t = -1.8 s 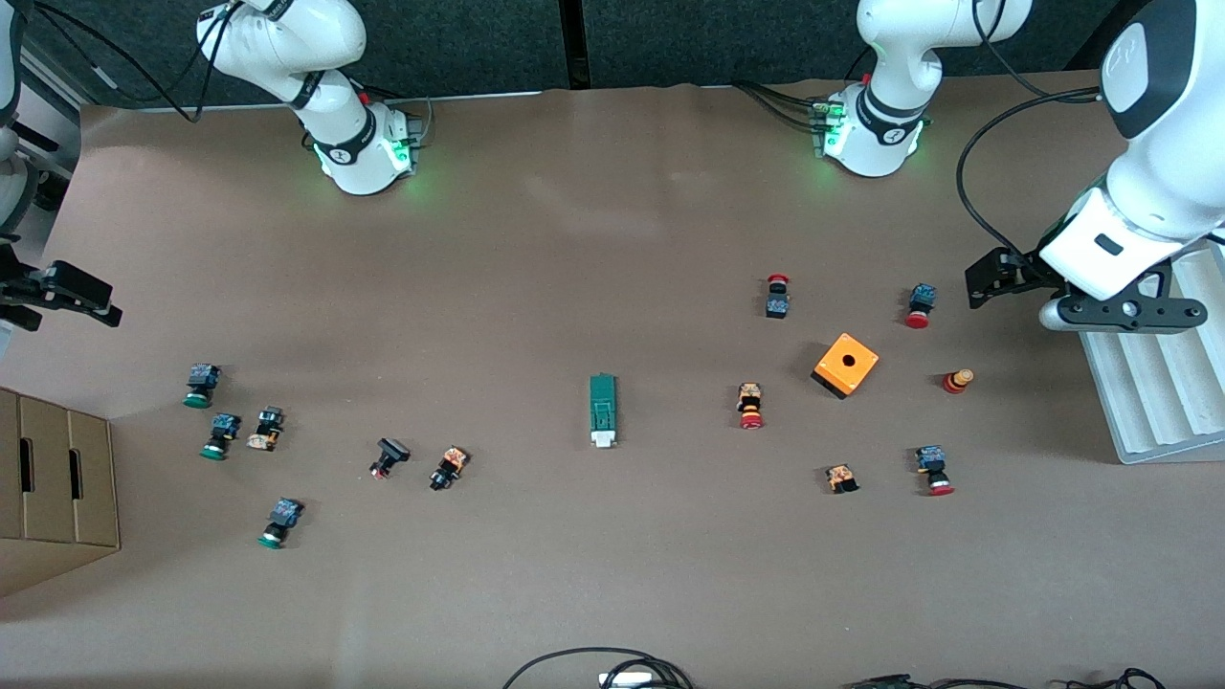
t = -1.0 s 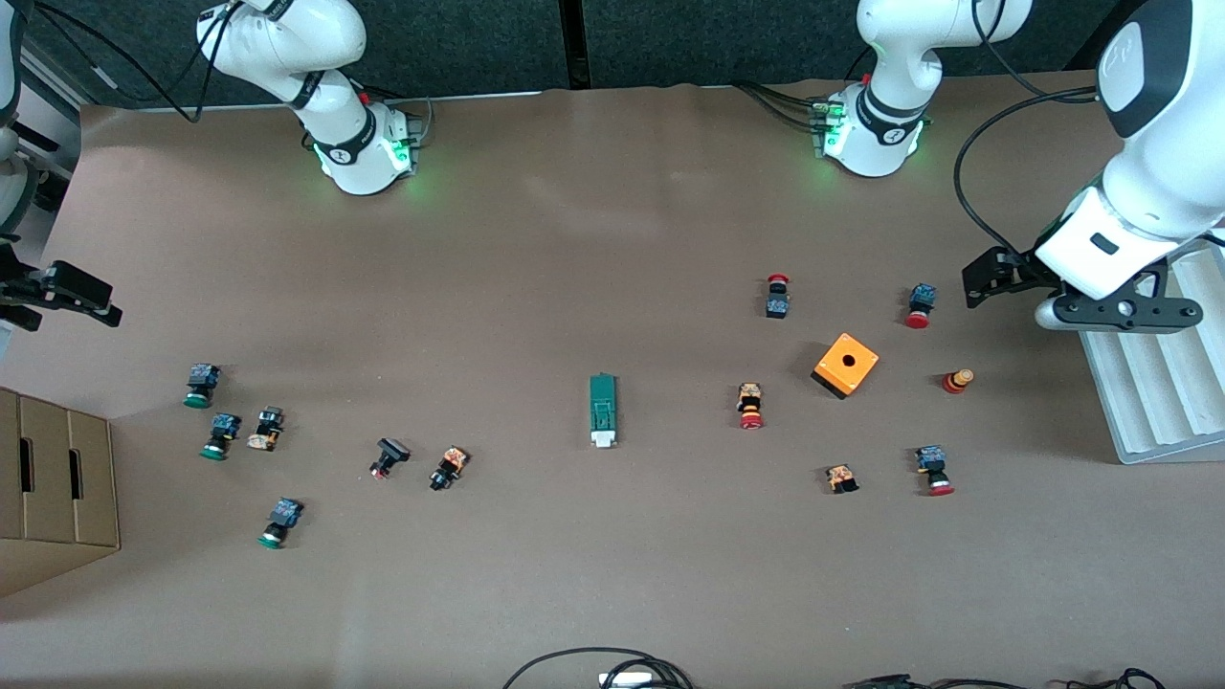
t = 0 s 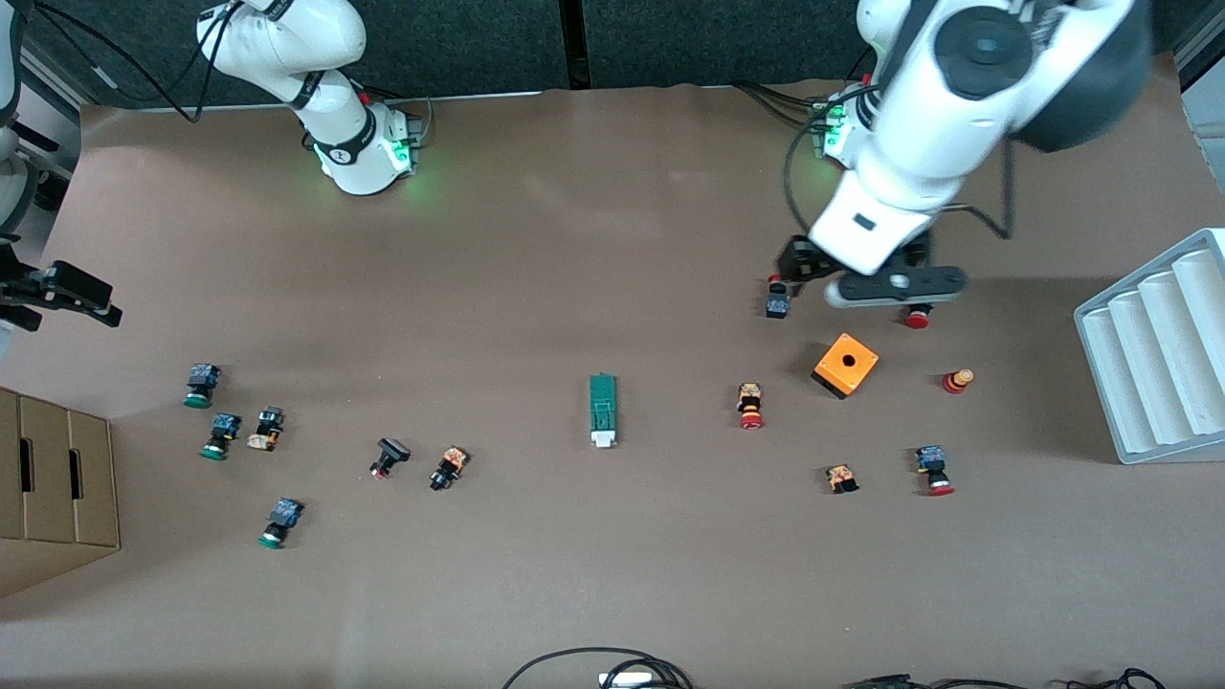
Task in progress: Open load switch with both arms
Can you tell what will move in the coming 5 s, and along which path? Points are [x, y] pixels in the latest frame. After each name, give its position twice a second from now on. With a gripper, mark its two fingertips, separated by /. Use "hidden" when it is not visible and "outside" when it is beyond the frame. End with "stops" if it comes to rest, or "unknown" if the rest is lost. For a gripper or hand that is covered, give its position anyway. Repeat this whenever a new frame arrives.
robot's left gripper: [797, 293]/[867, 288] [694, 326]/[759, 317] [621, 335]/[680, 320] [590, 358]/[644, 348] [573, 375]/[625, 373] [574, 387]/[623, 384] [576, 390]/[624, 388] [582, 399]/[625, 396] [578, 395]/[615, 394] [584, 402]/[618, 400] [586, 403]/[616, 401]
robot's right gripper: [41, 326]/[116, 322] [40, 326]/[115, 322] [41, 326]/[116, 322] [40, 326]/[115, 322] [40, 326]/[115, 322] [40, 326]/[115, 322] [38, 326]/[113, 322] [113, 352]/[183, 343] [228, 374]/[290, 382] [393, 392]/[440, 428] [489, 416]/[514, 467]

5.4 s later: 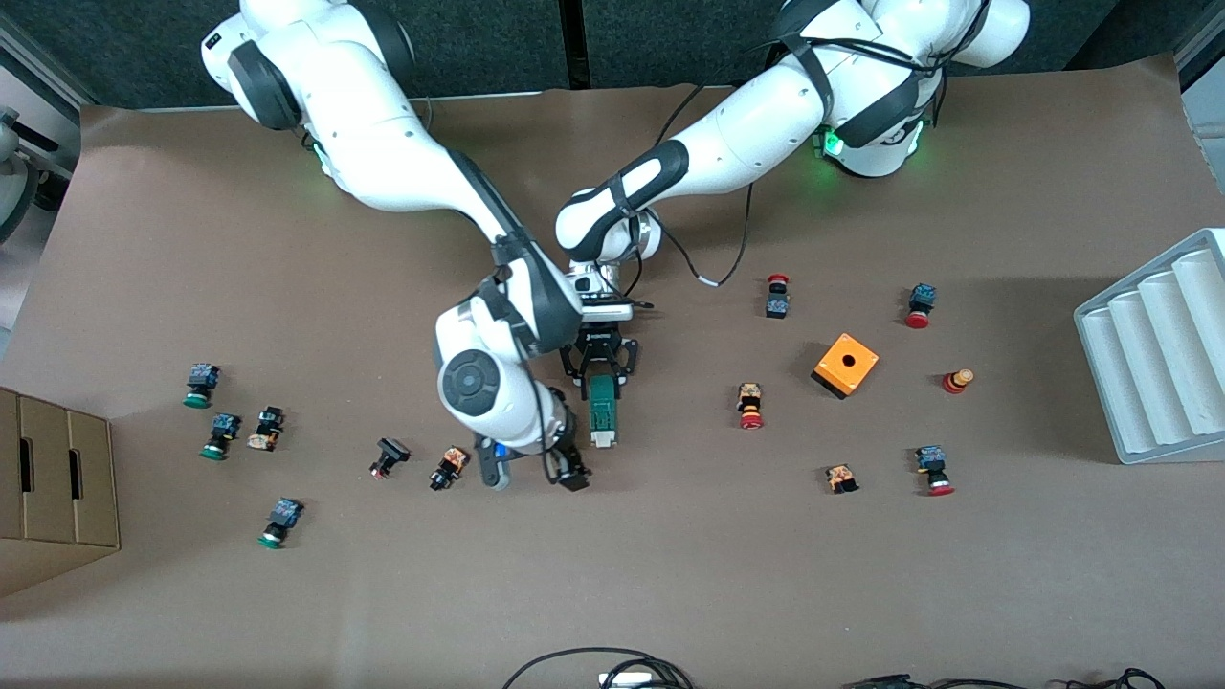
robot's right gripper: [571, 424]/[583, 475] [596, 422]/[601, 469] [597, 422]/[601, 461] [601, 422]/[604, 451] [602, 426]/[605, 447] [603, 426]/[606, 447] [604, 425]/[607, 446] [604, 428]/[606, 445] [605, 428]/[606, 444] [604, 426]/[606, 442] [608, 414]/[610, 430]

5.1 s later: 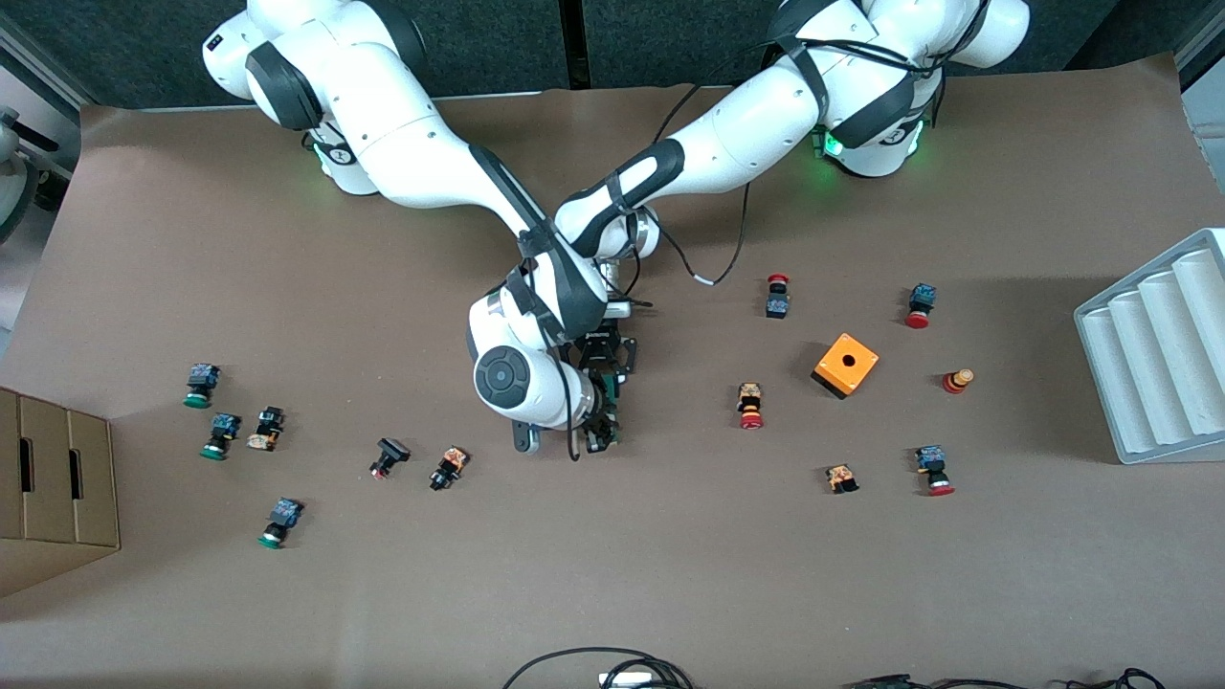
robot's right gripper: [610, 408]/[612, 423] [609, 405]/[611, 420] [606, 401]/[609, 417] [602, 398]/[604, 411] [602, 392]/[604, 406] [599, 385]/[602, 399] [598, 382]/[601, 395] [598, 380]/[601, 393] [596, 381]/[599, 394] [585, 381]/[595, 412] [482, 384]/[519, 426]

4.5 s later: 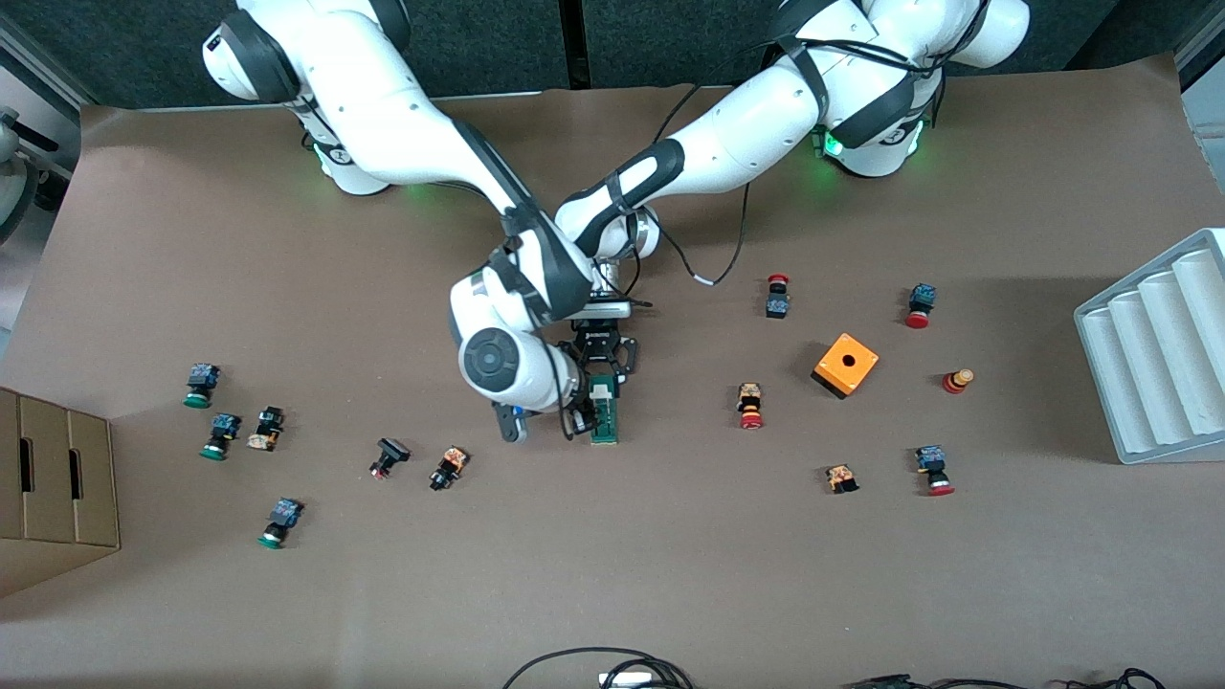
robot's left gripper: [583, 401]/[616, 400] [580, 401]/[619, 399] [578, 397]/[626, 393] [575, 384]/[622, 380] [579, 372]/[624, 374] [606, 358]/[654, 376] [686, 342]/[746, 367] [775, 344]/[847, 362] [877, 353]/[955, 361] [923, 342]/[1003, 350] [991, 323]/[1070, 330]
robot's right gripper: [585, 381]/[594, 413] [480, 383]/[517, 426] [323, 353]/[380, 372] [181, 323]/[247, 323] [146, 323]/[214, 319] [136, 325]/[206, 321] [134, 331]/[204, 327] stops

